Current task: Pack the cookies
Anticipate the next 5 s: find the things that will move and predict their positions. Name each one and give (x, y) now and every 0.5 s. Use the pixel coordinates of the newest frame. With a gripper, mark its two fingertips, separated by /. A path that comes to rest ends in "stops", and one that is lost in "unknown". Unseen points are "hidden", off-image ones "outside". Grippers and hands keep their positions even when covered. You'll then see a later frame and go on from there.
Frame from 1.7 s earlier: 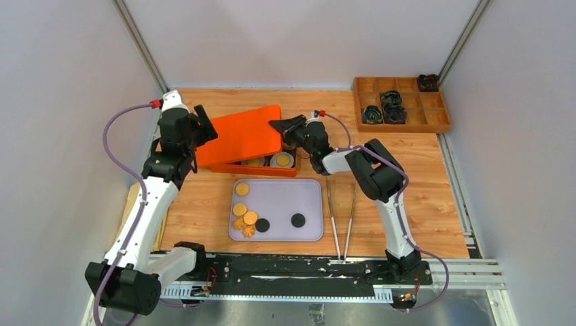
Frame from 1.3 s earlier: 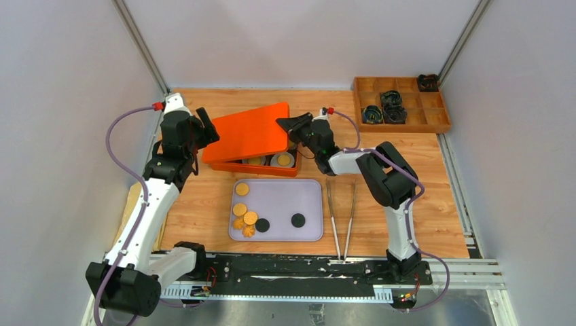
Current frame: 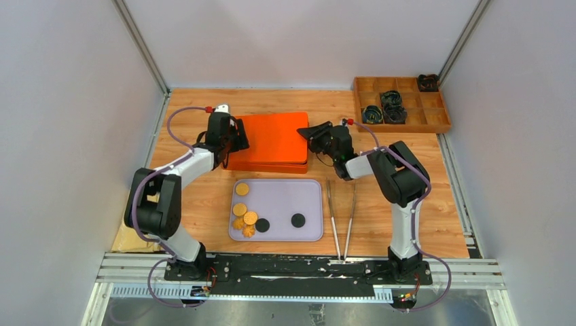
orange tin lid: (267, 139) (265, 140) (264, 140) (263, 140) (263, 140) (263, 140) (267, 140) (271, 140) (276, 141) (281, 142) (283, 142)
orange cookie tin base: (265, 147) (264, 147) (264, 147) (264, 147) (264, 147) (264, 147) (267, 146) (271, 146) (276, 146) (281, 147) (283, 147)
robot's left gripper: (231, 143)/(247, 140) (238, 141)/(254, 139) (233, 137)/(250, 133) (202, 138)/(220, 131) (207, 144)/(224, 138) (199, 140)/(216, 132) (196, 154)/(211, 148) (210, 147)/(224, 141) (220, 149)/(234, 143) (220, 149)/(234, 143) (211, 140)/(226, 133)
robot's right gripper: (299, 130)/(301, 135) (305, 129)/(313, 139) (318, 125)/(318, 125) (324, 138)/(324, 138) (322, 146)/(322, 146) (321, 148)/(321, 148) (323, 147)/(323, 147) (317, 145)/(317, 145) (330, 128)/(330, 128) (323, 149)/(323, 149) (320, 151)/(320, 151)

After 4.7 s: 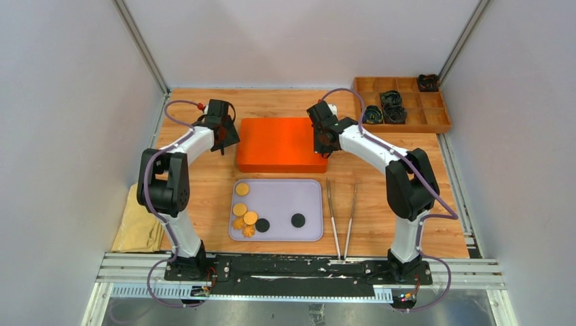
robot's left gripper: (220, 147)/(234, 141) (217, 129)/(229, 123) (257, 146)/(257, 146) (257, 146)/(257, 146) (255, 146)/(255, 146) (250, 135)/(250, 135) (232, 121)/(234, 120) (241, 148)/(242, 148) (246, 147)/(247, 147) (247, 146)/(248, 146) (235, 148)/(237, 147)
robot's right gripper: (321, 151)/(321, 151) (318, 150)/(318, 150) (317, 148)/(317, 148) (323, 120)/(323, 120) (323, 126)/(323, 126) (342, 106)/(342, 106) (348, 129)/(348, 129) (317, 154)/(317, 154) (305, 141)/(305, 141) (304, 130)/(304, 130) (315, 141)/(315, 141)

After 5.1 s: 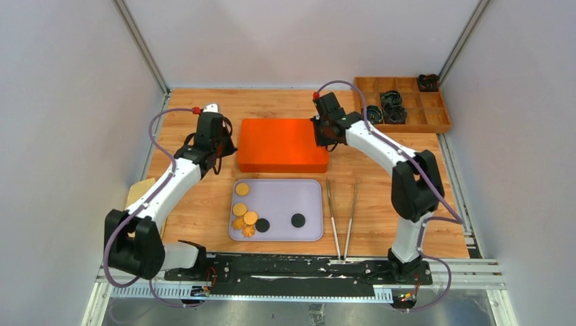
orange tin lid: (283, 142) (283, 142) (290, 142) (294, 143) stops
orange cookie tin base: (283, 147) (283, 147) (290, 147) (294, 148) stops
robot's left gripper: (231, 145)/(232, 145) (224, 151)/(225, 150) (244, 146)/(245, 146) (249, 143)/(250, 143) (241, 136)/(242, 136) (247, 155)/(249, 155) (226, 148)/(240, 148) (246, 162)/(258, 162) (237, 183)/(250, 183) (238, 178)/(251, 178) (242, 174)/(255, 174)
robot's right gripper: (320, 143)/(320, 143) (340, 137)/(340, 137) (336, 148)/(336, 148) (341, 148)/(341, 148) (356, 139)/(356, 139) (359, 168)/(359, 168) (354, 157)/(355, 156) (334, 167)/(336, 166) (310, 195)/(310, 194) (312, 199)/(312, 199) (326, 190)/(326, 190)

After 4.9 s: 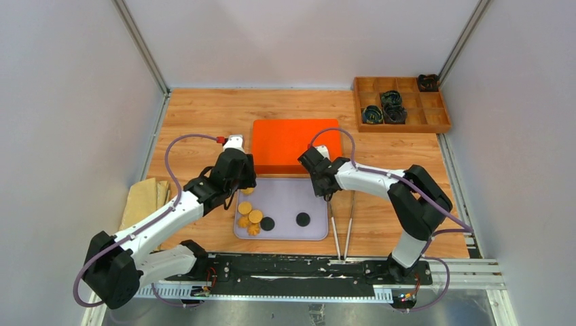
orange tin lid: (297, 143) (297, 143) (297, 143) (295, 141) (288, 132) (288, 131) (286, 128) stops
orange cookie tin base: (297, 148) (297, 148) (297, 148) (295, 145) (289, 136) (289, 135) (286, 132) stops
lavender tray with cookies: (281, 209) (296, 204) (296, 204) (296, 204) (296, 204) (296, 204) (296, 204) (296, 204) (296, 203) (297, 202) (297, 196)
metal tongs: (342, 221) (354, 222) stops
robot's left gripper: (242, 174)/(255, 174) (242, 174)/(256, 174) (245, 172)/(258, 172) (245, 172)/(258, 172) (243, 172)/(257, 172) (242, 168)/(256, 168) (240, 166)/(254, 166) (239, 165)/(254, 164) (244, 142)/(260, 142) (239, 143)/(255, 142) (235, 145)/(251, 143)
robot's right gripper: (324, 192)/(324, 192) (339, 184)/(339, 184) (338, 181)/(338, 181) (326, 169)/(326, 169) (313, 154)/(313, 154) (291, 162)/(291, 162) (274, 157)/(274, 157) (296, 163)/(296, 163) (325, 200)/(325, 200) (309, 180)/(309, 180) (299, 169)/(299, 169)

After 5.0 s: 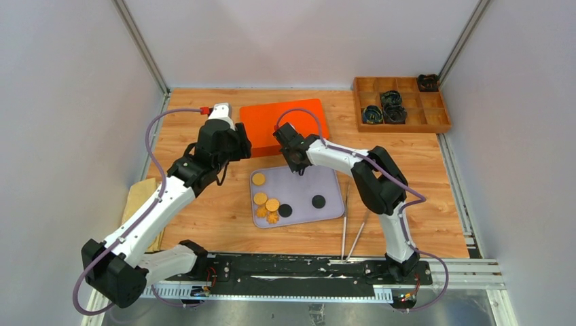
lavender tray with cookies: (297, 195) (296, 193) (296, 193) (295, 192) (295, 190) (295, 189) (294, 181) stops
metal tongs: (354, 222) (354, 222) (354, 222) (354, 222) (354, 222) (354, 222) (354, 222) (354, 222) (355, 221) (359, 216) (358, 199)
robot's right gripper: (298, 168)/(298, 168) (295, 165)/(295, 165) (292, 192)/(292, 192) (288, 222)/(288, 222) (268, 220)/(268, 220) (283, 224)/(283, 224) (284, 211)/(284, 211) (309, 195)/(325, 186) (346, 188)/(360, 186) (348, 192)/(349, 192) (344, 167)/(344, 167)

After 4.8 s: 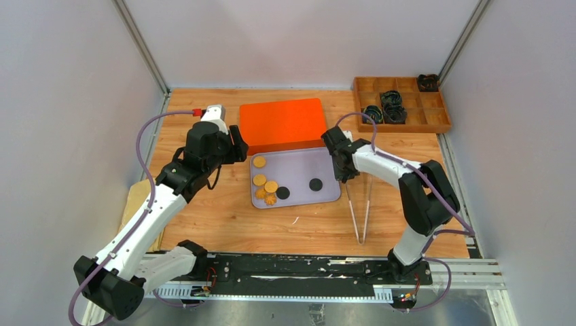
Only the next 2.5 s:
metal tongs: (359, 206) (354, 183) (354, 169) stops
robot's left gripper: (231, 146)/(247, 145) (231, 146)/(247, 145) (228, 146)/(245, 144) (230, 145)/(246, 143) (217, 130)/(235, 127) (209, 139)/(229, 135)
robot's right gripper: (346, 178)/(346, 178) (340, 155)/(340, 155) (335, 148)/(345, 148) (333, 142)/(349, 141) (338, 123)/(357, 121) (333, 110)/(357, 108)

